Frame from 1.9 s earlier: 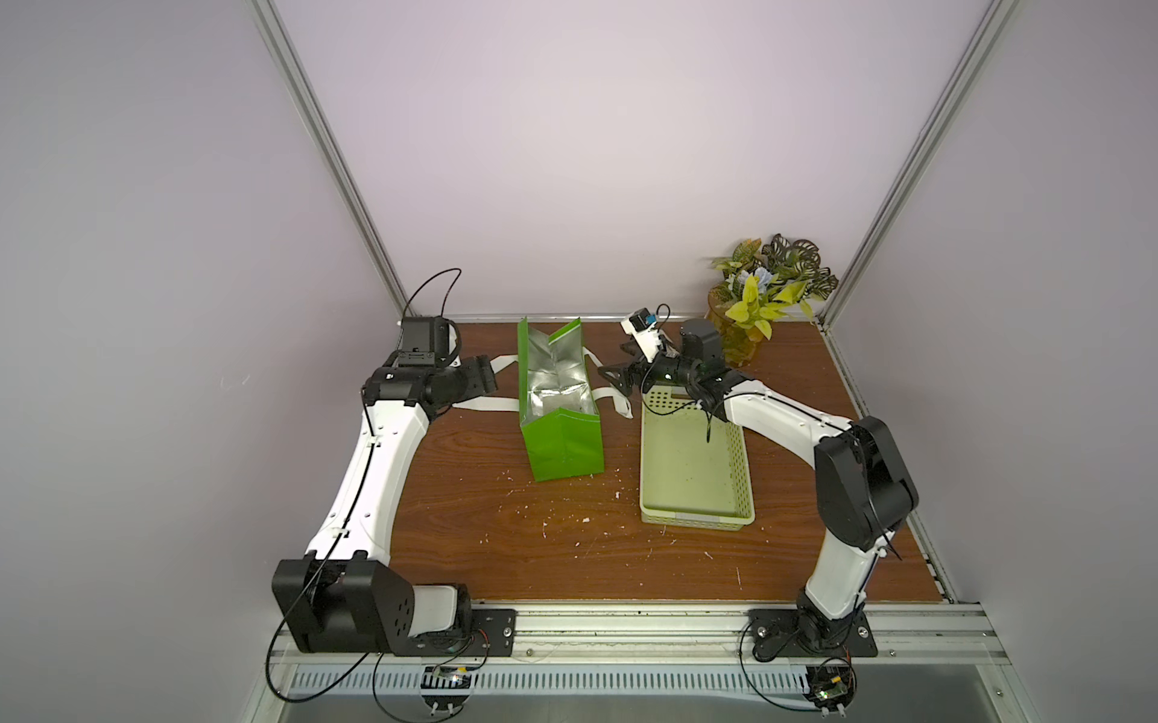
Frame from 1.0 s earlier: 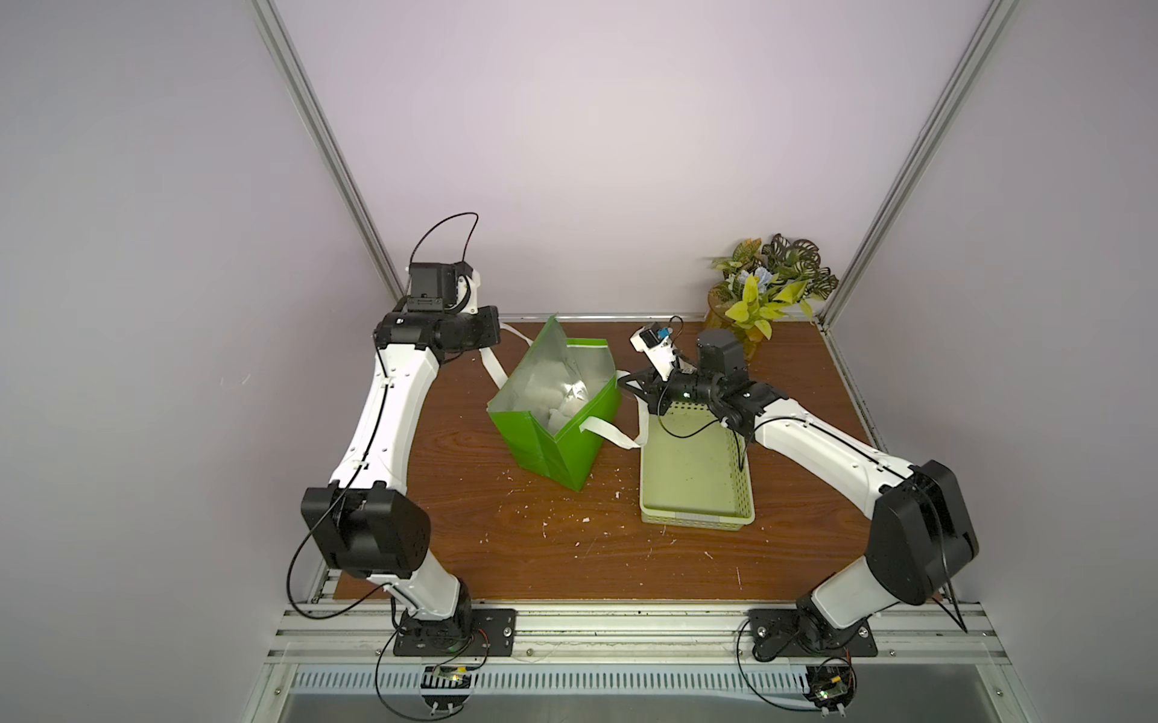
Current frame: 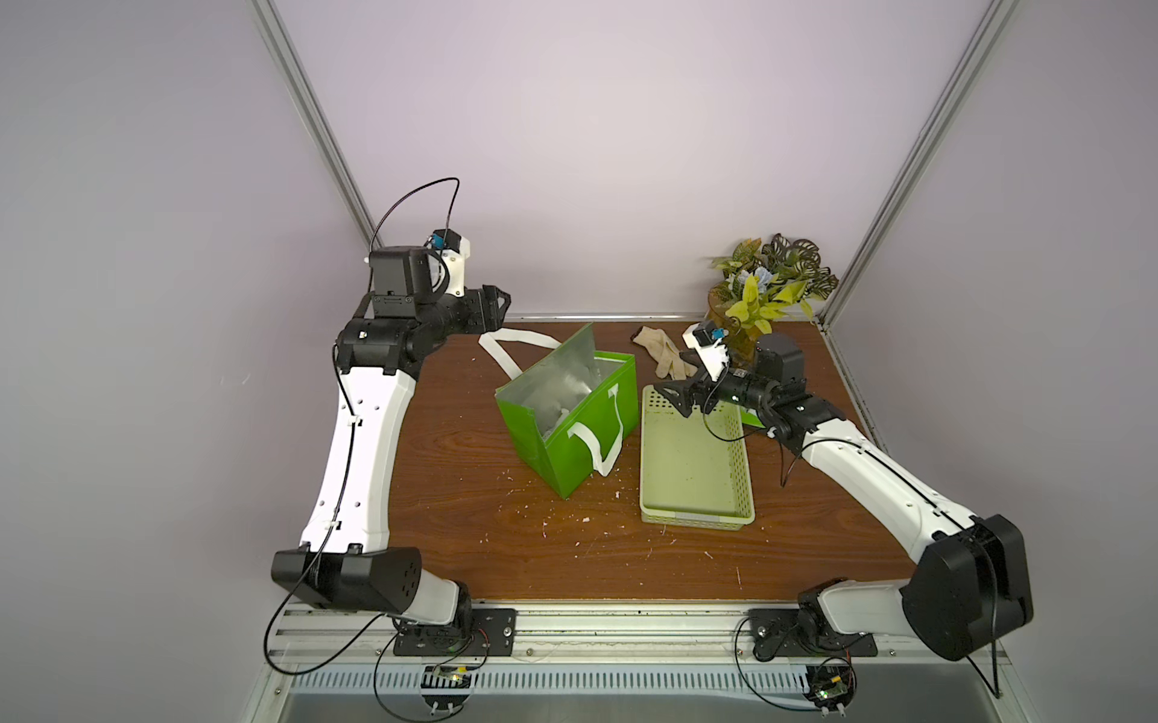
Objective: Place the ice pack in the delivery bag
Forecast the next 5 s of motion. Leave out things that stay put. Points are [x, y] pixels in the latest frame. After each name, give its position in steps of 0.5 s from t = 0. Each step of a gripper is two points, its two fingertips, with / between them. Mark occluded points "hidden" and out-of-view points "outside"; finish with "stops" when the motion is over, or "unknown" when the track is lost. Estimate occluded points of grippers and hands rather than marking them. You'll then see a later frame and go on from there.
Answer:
robot's left gripper: [475, 300]/[509, 298] [527, 345]/[557, 345] [547, 355]/[574, 354] [562, 366]/[591, 365] [564, 374]/[593, 375] [567, 369]/[575, 370] [573, 370]/[575, 370] [577, 373]/[577, 373] stops
robot's right gripper: [654, 385]/[678, 356] [637, 404]/[650, 369] [618, 391]/[627, 355] [602, 384]/[612, 350] [599, 379]/[609, 345] [602, 376]/[613, 342] [606, 375]/[616, 341] [633, 372]/[637, 337] [615, 375]/[612, 337] [604, 380]/[595, 354] [603, 376]/[598, 363]

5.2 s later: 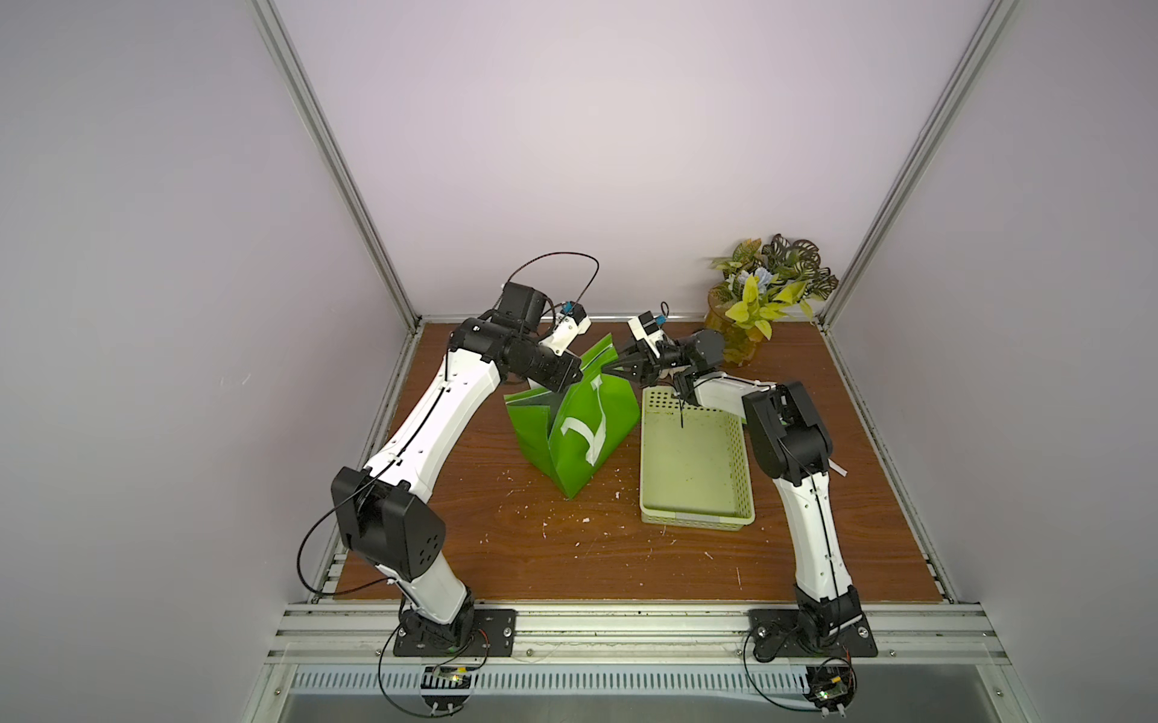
robot's left gripper: [582, 377]/[582, 377] [582, 371]/[583, 372] [552, 340]/[586, 349] [537, 336]/[562, 337] [557, 359]/[583, 361] [561, 360]/[590, 362] [572, 364]/[600, 367] [564, 336]/[585, 337] [567, 345]/[584, 345] [556, 342]/[575, 341] [568, 355]/[588, 355]

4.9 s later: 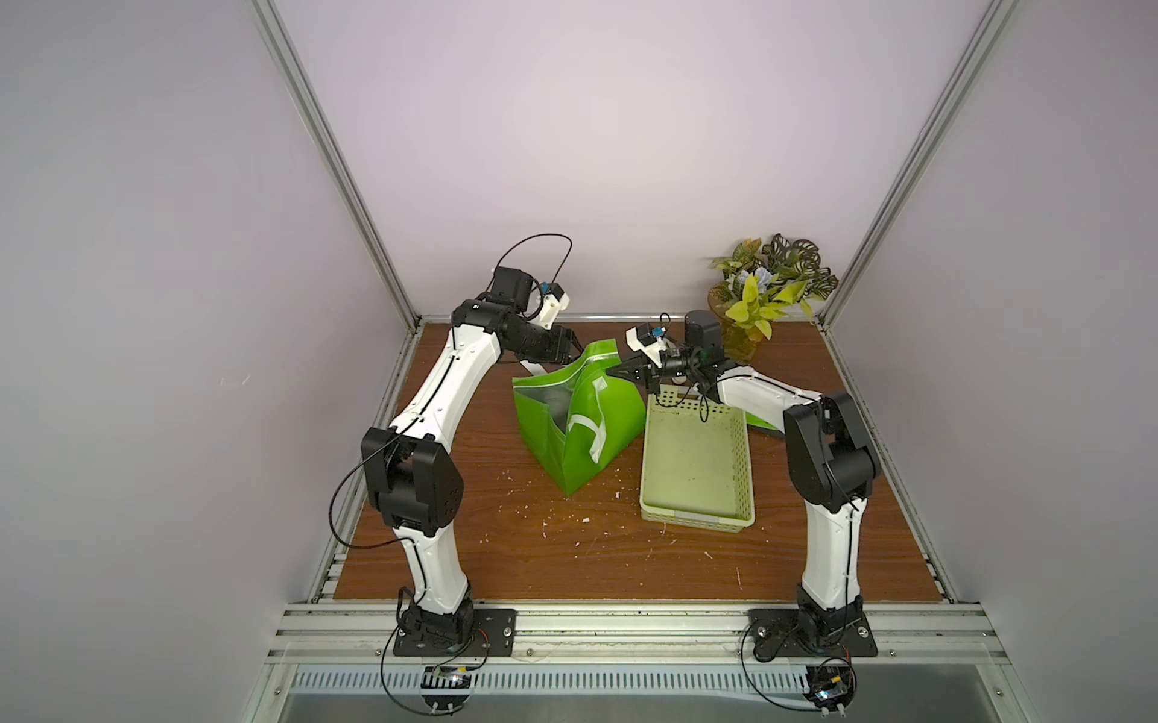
robot's left gripper: [566, 355]/[585, 355] [579, 359]/[598, 359] [580, 365]/[602, 365] [583, 364]/[606, 364] [586, 367]/[609, 369] [581, 341]/[607, 343] [583, 348]/[603, 348] [588, 362]/[609, 362] [591, 366]/[610, 368] stops
robot's right gripper: [608, 371]/[608, 371] [611, 374]/[610, 368] [612, 374]/[612, 367] [613, 374]/[612, 367] [612, 372]/[611, 366] [612, 372]/[611, 366] [612, 372]/[611, 367] [612, 372]/[611, 367] [612, 372]/[611, 367] [615, 379]/[614, 363] [628, 365]/[627, 335]

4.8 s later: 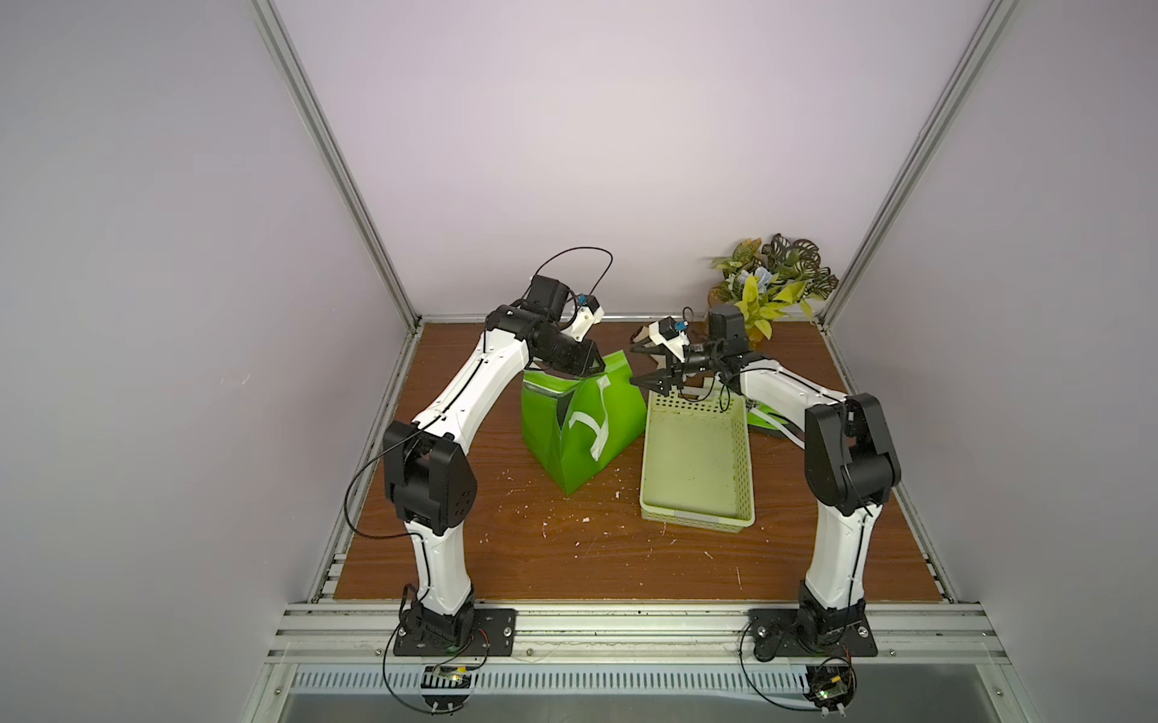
robot's left gripper: [599, 368]/[606, 369] [600, 368]/[607, 369] [595, 366]/[607, 369] [514, 344]/[557, 352] [534, 425]/[574, 440] [556, 420]/[590, 432] [560, 423]/[560, 423] [540, 408]/[545, 410] [520, 385]/[559, 403] [521, 376]/[557, 397] [540, 386]/[560, 401]
robot's right gripper: [630, 380]/[630, 351] [611, 361]/[609, 342] stops

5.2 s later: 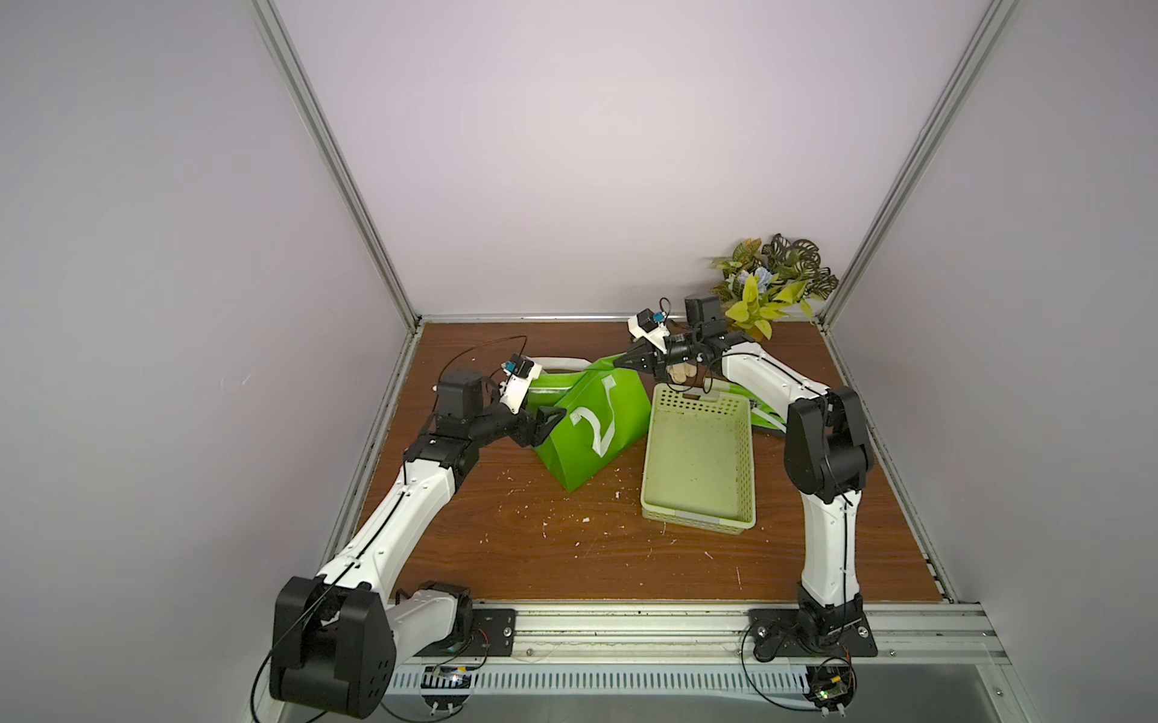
robot's left gripper: [541, 395]/[564, 411] [544, 412]/[564, 423] [567, 419]/[579, 426] [568, 413]/[569, 414] [565, 407]/[565, 407] [563, 406]/[564, 406] [563, 405]/[564, 406] [563, 406]/[564, 406] [567, 405]/[567, 406] [567, 402]/[567, 402] [552, 387]/[585, 418]
robot's right gripper: [616, 360]/[616, 359] [617, 358]/[617, 358] [620, 356]/[620, 355] [629, 352]/[630, 333] [615, 346]/[615, 311] [583, 366]/[577, 333] [584, 373]/[580, 349] [584, 372]/[581, 355] [593, 373]/[589, 354] [597, 365]/[597, 365] [599, 366]/[599, 366]

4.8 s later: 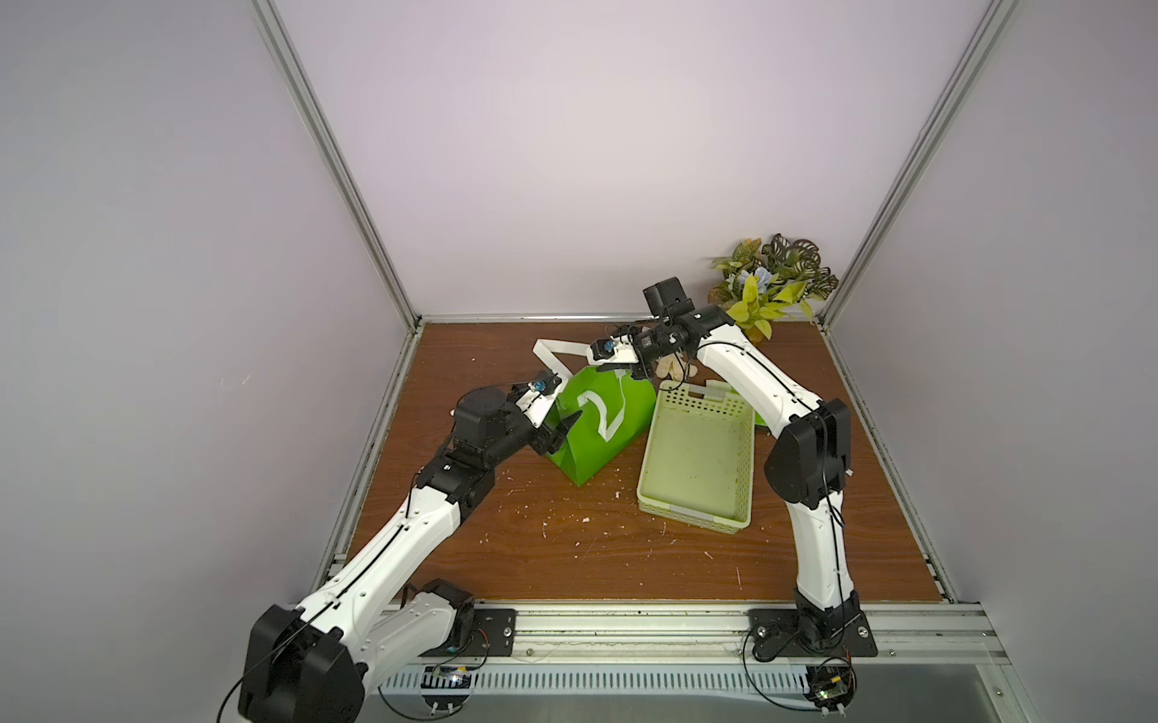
green insulated delivery bag: [599, 418] [595, 418] [595, 418] [595, 416] [595, 414] [595, 412] [594, 410] [593, 410] [592, 410] [585, 401] [576, 382]
robot's left gripper: [553, 387]/[580, 412] [553, 374]/[587, 396] [561, 390]/[572, 396] [566, 397]/[567, 397] [562, 397]/[563, 397] [556, 394]/[567, 400] [519, 364]/[562, 381] [528, 369]/[569, 381] [560, 373]/[580, 381] [566, 367]/[567, 367] [555, 345]/[555, 345]
robot's right gripper: [599, 366]/[599, 366] [599, 365]/[599, 365] [599, 365]/[599, 365] [608, 365]/[606, 349] [625, 348]/[625, 342] [629, 346]/[629, 323] [659, 320]/[680, 276] [708, 367]/[746, 334] [734, 408]/[779, 379] [734, 415]/[778, 388] [731, 418]/[774, 392]

